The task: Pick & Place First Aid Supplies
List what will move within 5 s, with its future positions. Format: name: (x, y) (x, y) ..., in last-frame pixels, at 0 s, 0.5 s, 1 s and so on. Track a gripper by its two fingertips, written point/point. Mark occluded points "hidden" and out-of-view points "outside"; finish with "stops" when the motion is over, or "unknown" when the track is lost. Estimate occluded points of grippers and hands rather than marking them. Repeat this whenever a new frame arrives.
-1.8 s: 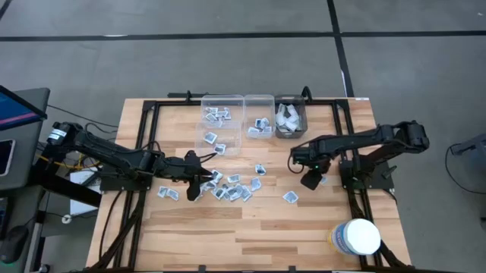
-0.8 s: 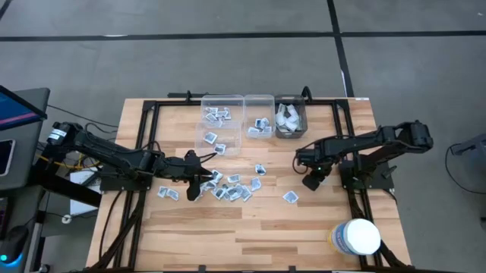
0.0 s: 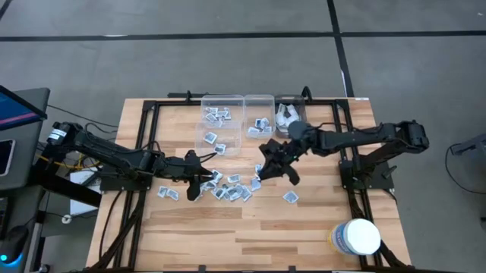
small white-blue packet: (258, 178) (255, 171) (254, 147) (257, 120) (261, 122) stops
robot's right gripper: (257, 180)/(257, 180) (257, 179)/(257, 179) (249, 150)/(249, 150) (256, 109)/(256, 109) (257, 112)/(258, 111) (258, 118)/(263, 114) (268, 118)/(273, 114) (258, 136)/(260, 130) (278, 180)/(277, 173) (290, 202)/(290, 196) (289, 203)/(289, 197)

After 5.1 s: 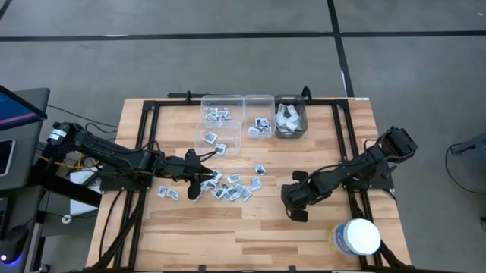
small white-blue packet: hidden hidden hidden hidden hidden (253, 207) hidden hidden hidden (260, 121) (260, 121)
robot's right gripper: (291, 202)/(291, 196) (290, 203)/(291, 197) (287, 202)/(287, 199) (279, 208)/(279, 208) (259, 211)/(259, 211) (251, 210)/(251, 210) (237, 167)/(237, 167) (249, 120)/(249, 120) (258, 110)/(259, 108) (252, 124)/(254, 117) (257, 165)/(256, 160)

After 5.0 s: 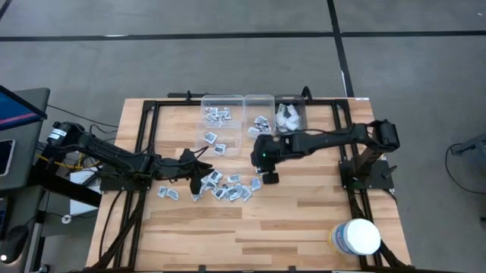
small white-blue packet: (260, 169) hidden hidden hidden hidden hidden hidden (255, 124) stops
robot's right gripper: (257, 165)/(256, 160) (260, 173)/(260, 168) (260, 179)/(261, 176) (255, 168)/(256, 168) (246, 135)/(246, 135) (252, 117)/(252, 116) (253, 123)/(256, 117) (248, 169)/(247, 162) (255, 189)/(254, 183) stops

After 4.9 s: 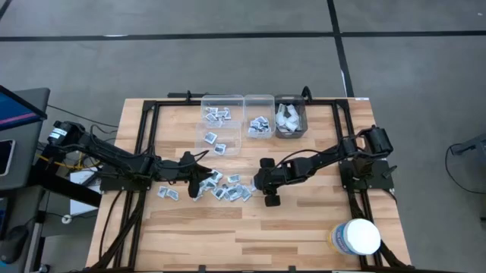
small white-blue packet: (255, 184) (253, 186) (244, 182) (235, 174) (235, 175) (235, 163) (250, 127) (260, 103) (262, 108) hidden (262, 108)
robot's left gripper: (212, 171)/(213, 175) (212, 171)/(213, 175) (212, 171)/(213, 175) (212, 171)/(213, 174) (215, 168)/(216, 173) (215, 168)/(216, 172) (216, 167)/(216, 171) (214, 159)/(215, 163) (210, 124)/(212, 128) (215, 146)/(217, 150) (201, 164)/(204, 168)
robot's right gripper: (258, 189)/(257, 183) (258, 192)/(258, 188) (249, 184)/(249, 184) (240, 175)/(239, 175) (239, 176)/(239, 176) (237, 167)/(237, 167) (252, 129)/(252, 129) (262, 106)/(262, 105) (258, 106)/(260, 102) (245, 130)/(245, 125) (243, 142)/(243, 137)

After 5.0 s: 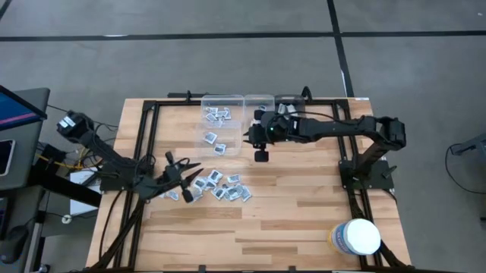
small white-blue packet: (244, 190) (244, 190) (243, 189) (242, 188) (242, 187) (235, 163) (236, 152) (248, 126) (259, 108) (262, 107) (265, 114)
robot's left gripper: (201, 164)/(204, 168) (202, 169)/(204, 173) (204, 182)/(205, 186) (205, 179)/(206, 184) (205, 179)/(206, 183) (206, 174)/(207, 178) (206, 169)/(207, 173) (206, 164)/(207, 168) (202, 165)/(204, 168) (201, 162)/(203, 165) (203, 168)/(204, 171)
robot's right gripper: (243, 142)/(243, 137) (241, 160)/(241, 156) (234, 185)/(234, 181) (237, 195)/(237, 191) (238, 186)/(238, 186) (232, 163)/(232, 163) (232, 151)/(232, 151) (237, 133)/(237, 133) (259, 104)/(259, 103) (255, 109)/(258, 103) (249, 163)/(247, 156)

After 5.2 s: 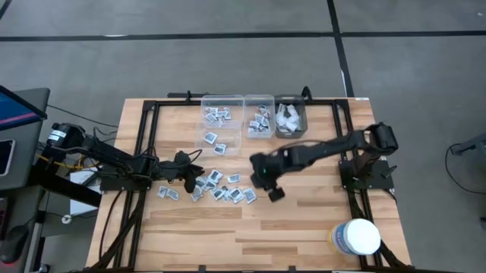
white-blue packet: (249, 196) (249, 196) (249, 197) (249, 189) (248, 180) (246, 160) (249, 151) (246, 144) (236, 140) (230, 139) (231, 140)
robot's left gripper: (203, 169)/(204, 172) (203, 169)/(204, 172) (203, 173)/(205, 176) (203, 173)/(204, 176) (203, 173)/(204, 176) (203, 173)/(204, 176) (209, 169)/(210, 173) (210, 162)/(210, 166) (209, 149)/(209, 152) (213, 138)/(214, 141) (228, 140)/(227, 142)
robot's right gripper: (255, 186)/(252, 180) (249, 199)/(246, 193) (253, 201)/(250, 196) (254, 200)/(254, 199) (250, 184)/(250, 184) (247, 161)/(247, 161) (252, 153)/(252, 153) (251, 146)/(251, 146) (235, 141)/(235, 141) stops

